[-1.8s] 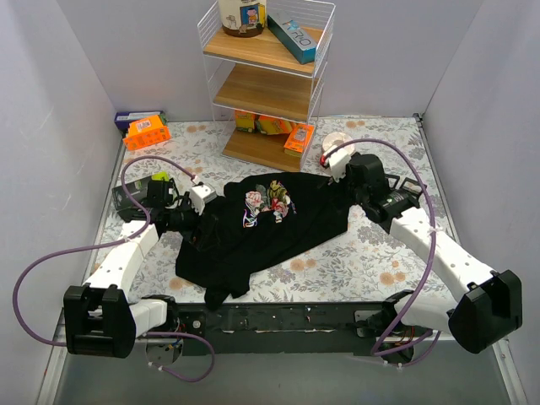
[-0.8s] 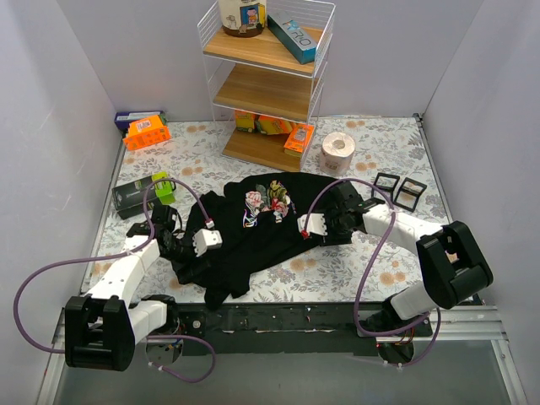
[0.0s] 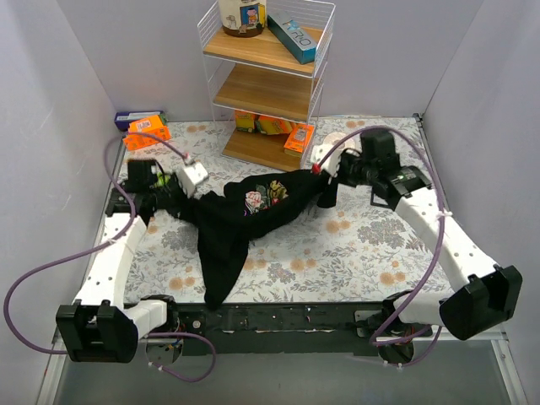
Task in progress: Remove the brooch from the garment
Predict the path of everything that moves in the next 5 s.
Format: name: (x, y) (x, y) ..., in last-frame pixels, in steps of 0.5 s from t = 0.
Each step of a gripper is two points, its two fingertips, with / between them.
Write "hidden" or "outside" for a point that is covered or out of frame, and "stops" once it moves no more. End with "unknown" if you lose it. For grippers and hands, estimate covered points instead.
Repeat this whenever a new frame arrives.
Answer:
black floral T-shirt: (248, 217) (256, 202) (261, 206) (263, 218) (263, 218) (263, 218) (263, 218) (259, 190) (250, 133) (248, 148) (260, 183)
robot's left gripper: (192, 202)/(193, 203) (170, 120)/(172, 122) (198, 179)/(200, 182) (182, 192)/(198, 197) (186, 215)/(202, 214) (195, 216)/(203, 215) (201, 216)/(202, 216) (160, 124)/(162, 124) outside (116, 79)/(120, 81) (145, 158)/(147, 158)
robot's right gripper: (331, 169)/(331, 169) (362, 120)/(362, 120) (352, 188)/(352, 188) (348, 193)/(348, 193) (349, 196)/(349, 196) (349, 196)/(349, 196) (349, 196)/(349, 196) (364, 163)/(364, 163) (379, 71)/(379, 71) (391, 128)/(391, 128) (381, 187)/(381, 187)

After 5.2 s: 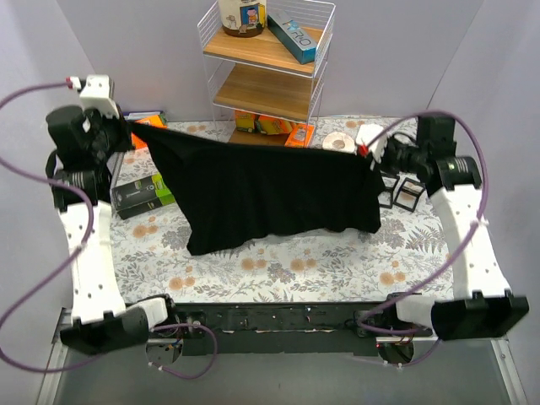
black floral T-shirt: (266, 187) (251, 128) (263, 202) (268, 216) (272, 230) stops
robot's left gripper: (126, 124)/(129, 124) (82, 20)/(86, 21) (153, 171)/(155, 173) (167, 179)/(191, 193) (200, 193)/(216, 194) (206, 196)/(221, 193) (180, 193)/(200, 189) (194, 185)/(211, 192) (191, 204)/(208, 211) (190, 181)/(209, 184) (187, 188)/(207, 191)
robot's right gripper: (367, 155)/(367, 155) (367, 91)/(367, 91) (366, 215)/(366, 215) (349, 213)/(352, 190) (321, 197)/(324, 183) (332, 202)/(334, 194) (344, 199)/(347, 192) (339, 202)/(343, 192) (333, 208)/(335, 198) (291, 166)/(291, 166) (306, 142)/(306, 142)

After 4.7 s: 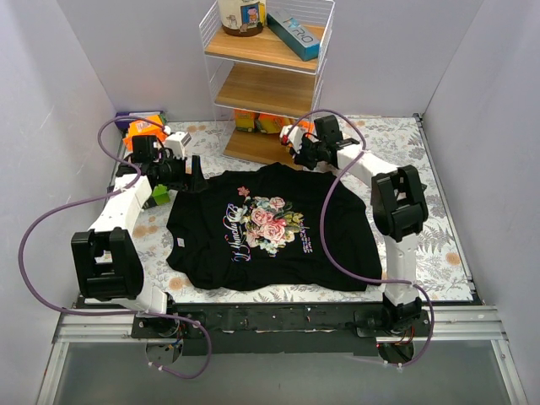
black floral T-shirt: (272, 232) (272, 232) (272, 232) (272, 232) (272, 232) (274, 214) (276, 193) (278, 202) stops
red leaf brooch: (243, 192) (243, 192) (243, 192) (243, 192) (243, 192) (246, 174) (250, 156) (251, 168) stops
toilet paper roll: hidden hidden (338, 149) (340, 144) (342, 138) stops
robot's left gripper: (189, 182)/(209, 185) (179, 185)/(201, 188) (184, 177)/(201, 179) (196, 181)/(198, 181) (196, 181)/(198, 182) (194, 173)/(195, 174) (180, 125)/(182, 126) (183, 160)/(201, 169) (208, 203)/(222, 210) (213, 203)/(223, 205) (219, 204)/(221, 204)
robot's right gripper: (295, 161)/(295, 161) (305, 157)/(308, 151) (318, 183)/(321, 174) (325, 160)/(329, 152) (318, 181)/(320, 174) (332, 170)/(332, 170) (348, 142)/(348, 142) (347, 170)/(353, 161) (358, 264)/(357, 254) (360, 266)/(359, 257) (359, 259)/(358, 256)

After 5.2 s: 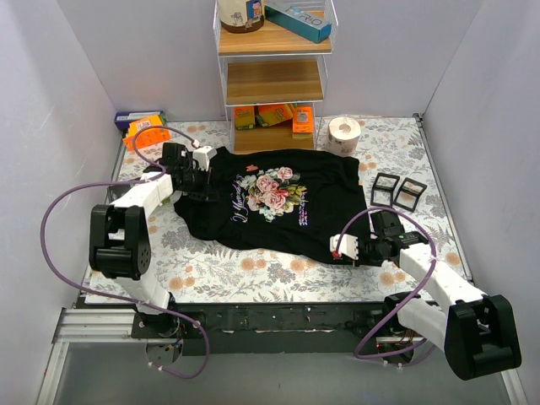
black floral T-shirt: (278, 202) (276, 207) (272, 215) (269, 220) (270, 220) (271, 220) (271, 222) (271, 226) stops
red leaf brooch: (251, 168) (252, 169) (252, 171) (252, 172) (252, 173) (252, 174) (251, 176) (249, 184) (248, 190) stops
robot's left gripper: (218, 198)/(220, 198) (171, 229)/(173, 231) (149, 252)/(151, 254) (162, 209)/(172, 222) (200, 186)/(206, 188) (188, 173)/(194, 174) (197, 172)/(207, 173) (198, 217)/(206, 218) (178, 253)/(185, 258) (212, 176)/(221, 179) (233, 180)/(239, 178)
robot's right gripper: (359, 257)/(359, 257) (364, 259)/(364, 259) (373, 273)/(373, 273) (371, 259)/(370, 249) (345, 218)/(346, 210) (357, 232)/(358, 225) (356, 225)/(357, 217) (339, 214)/(340, 207) (344, 233)/(344, 226) (330, 169)/(333, 161) (322, 171)/(327, 163)

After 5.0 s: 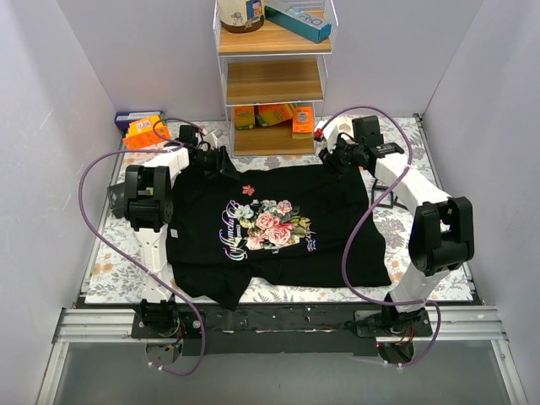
robot's left gripper: (234, 181)/(240, 178) (239, 182)/(243, 180) (241, 187)/(245, 184) (242, 189)/(245, 187) (245, 193)/(245, 193) (248, 196)/(249, 195) (251, 201)/(251, 200) (242, 187)/(247, 182) (244, 194)/(248, 189) (249, 195)/(251, 192) (252, 194)/(252, 193)
robot's right gripper: (322, 170)/(326, 163) (321, 172)/(325, 165) (322, 174)/(326, 167) (320, 176)/(323, 169) (306, 183)/(309, 176) (283, 195)/(283, 186) (264, 198)/(263, 188) (267, 202)/(269, 193) (276, 215)/(277, 207) (276, 215)/(278, 206) (269, 199)/(270, 190)

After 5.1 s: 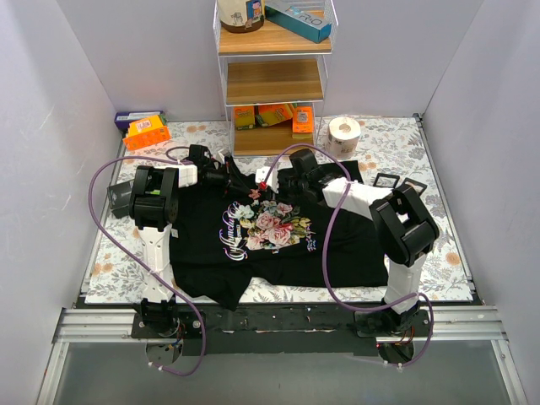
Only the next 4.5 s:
robot's left gripper: (252, 194)/(253, 192) (254, 198)/(254, 196) (254, 195)/(254, 194) (254, 195)/(254, 194) (253, 197)/(253, 192) (250, 195)/(253, 184) (232, 185)/(240, 183) (237, 191)/(244, 192) (247, 181)/(252, 186) (250, 189)/(254, 194)
robot's right gripper: (268, 199)/(269, 189) (258, 198)/(257, 187) (257, 203)/(256, 192) (260, 203)/(259, 194) (258, 196)/(258, 195) (258, 190)/(258, 190) (263, 188)/(263, 188) (262, 195)/(262, 195) stops

